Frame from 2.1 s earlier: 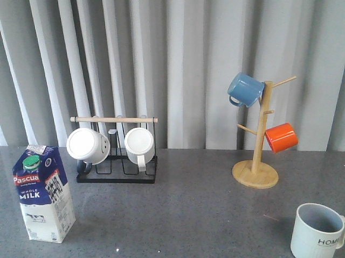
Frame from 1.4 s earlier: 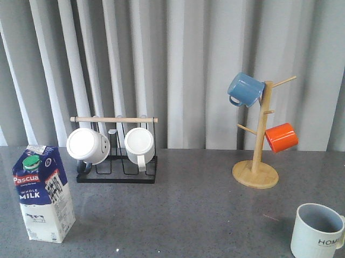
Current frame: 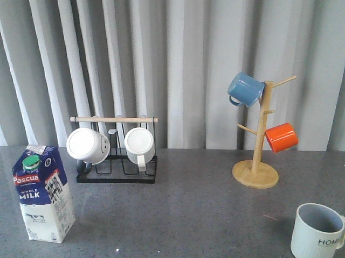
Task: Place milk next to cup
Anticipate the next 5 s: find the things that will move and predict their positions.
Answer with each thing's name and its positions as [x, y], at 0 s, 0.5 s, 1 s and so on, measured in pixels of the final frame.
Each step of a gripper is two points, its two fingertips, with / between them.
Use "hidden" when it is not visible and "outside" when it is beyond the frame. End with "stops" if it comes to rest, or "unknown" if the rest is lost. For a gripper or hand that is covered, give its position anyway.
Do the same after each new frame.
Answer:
white HOME mug: [319, 232] [319, 232] [319, 232] [319, 232] [319, 232] [319, 232] [307, 227] [277, 214] [248, 201] [225, 213] [204, 231]
robot's right gripper: outside outside outside outside outside outside outside [343, 230]/outside [280, 195]/[281, 195] [234, 221]/[235, 221] [229, 225]/[232, 224]

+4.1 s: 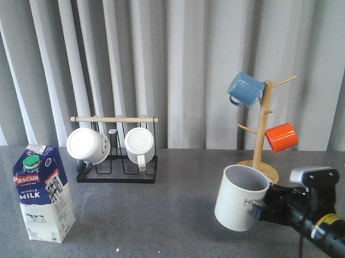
white HOME mug: [243, 198] [222, 216] [204, 231] stops
robot's left gripper: outside outside outside outside outside outside outside outside outside outside/[25, 143] [16, 160]/[51, 159]
robot's right gripper: [266, 190]/[267, 190] [232, 225]/[233, 225] [228, 226]/[233, 225] [224, 230]/[234, 227] [250, 242]/[262, 238] [330, 189]/outside outside outside stops

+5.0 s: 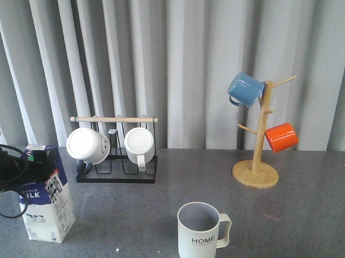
blue and white milk carton: [44, 195] [44, 195] [40, 177] [31, 160] [33, 149] [86, 171] [139, 208] [143, 213] [146, 215] stops
robot's left gripper: [16, 160]/[51, 159] [26, 183]/[56, 181] [27, 166]/[45, 164] outside/[1, 130] [13, 123]/[32, 120] [79, 163]/[100, 160] [135, 187]/[155, 185] [141, 202]/[160, 200] [143, 203]/[162, 201] [143, 203]/[162, 201] [137, 205]/[167, 203]

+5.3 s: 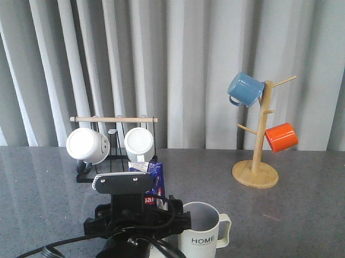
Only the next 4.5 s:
robot's left gripper: [134, 205]/[171, 202] [120, 114]/[134, 112] [66, 33]/[66, 33] [162, 196]/[162, 196] outside outside outside stops

